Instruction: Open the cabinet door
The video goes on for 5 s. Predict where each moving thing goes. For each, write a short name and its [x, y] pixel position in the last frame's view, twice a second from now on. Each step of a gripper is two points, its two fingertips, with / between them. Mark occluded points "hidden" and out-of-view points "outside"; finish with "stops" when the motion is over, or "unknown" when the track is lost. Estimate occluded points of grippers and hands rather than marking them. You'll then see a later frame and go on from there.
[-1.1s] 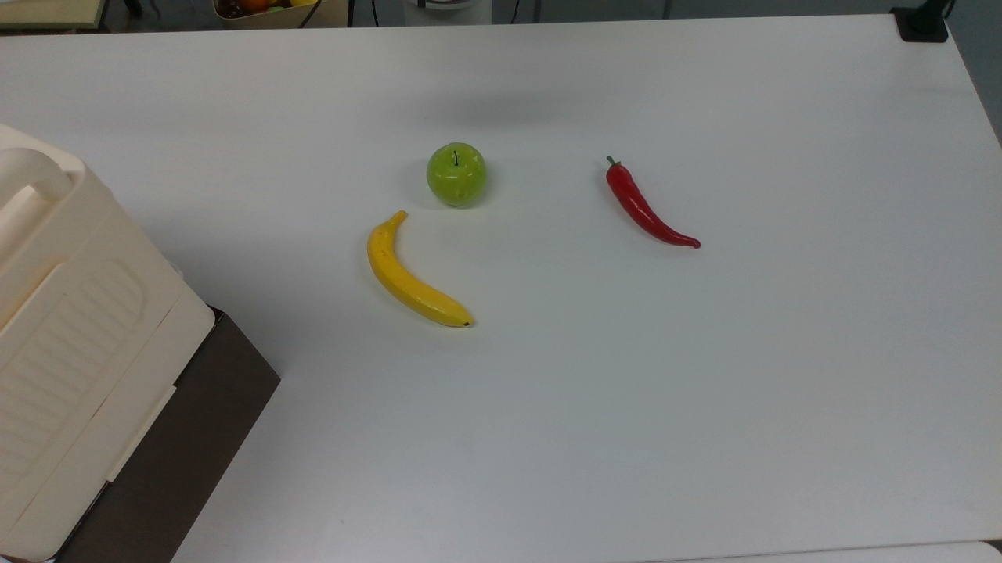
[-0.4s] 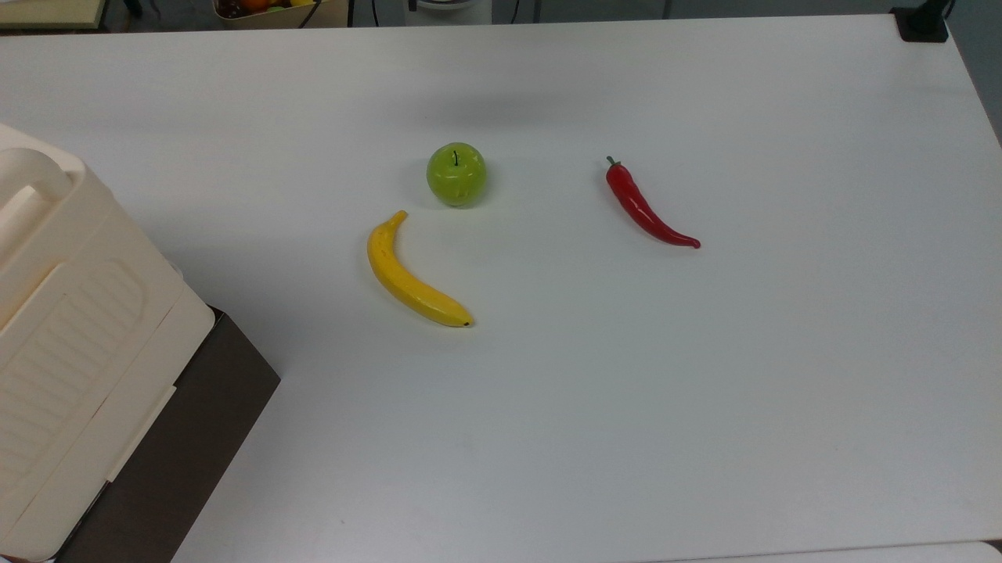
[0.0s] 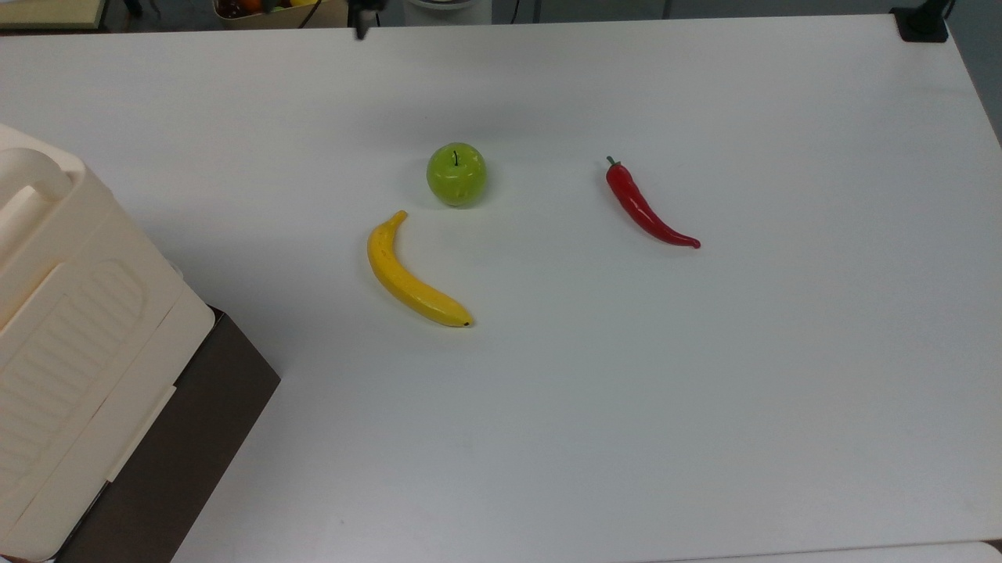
cream plastic cabinet door: hidden hidden hidden hidden hidden hidden hidden hidden [76, 182] [84, 159] [86, 148]
gripper: [274, 15]/[358, 40] [148, 68]/[225, 107] [101, 143]/[180, 184] [91, 183]/[169, 222] [97, 206]/[156, 234] [107, 220]/[153, 241] [119, 227]/[136, 235] [124, 224]/[137, 231] [144, 192]/[164, 202] [151, 116]/[228, 153] [107, 44]/[200, 85]

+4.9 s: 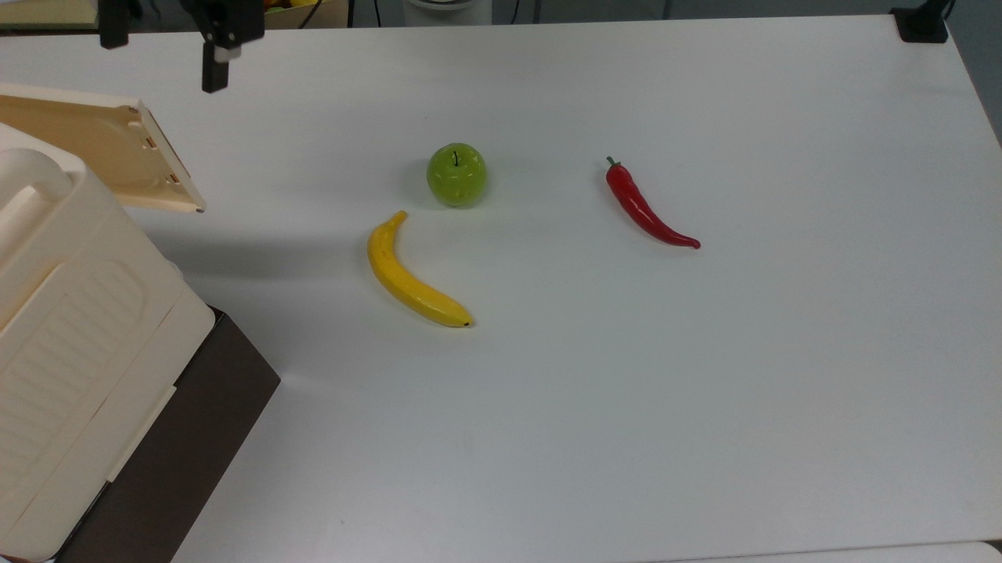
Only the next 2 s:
cream plastic cabinet door: [86, 149] [88, 143] [92, 124] [89, 71] [49, 47]
gripper: [116, 48]/[207, 88] [69, 78]/[165, 117] [94, 111]/[183, 152] [112, 46]/[198, 89] [123, 15]/[209, 49]

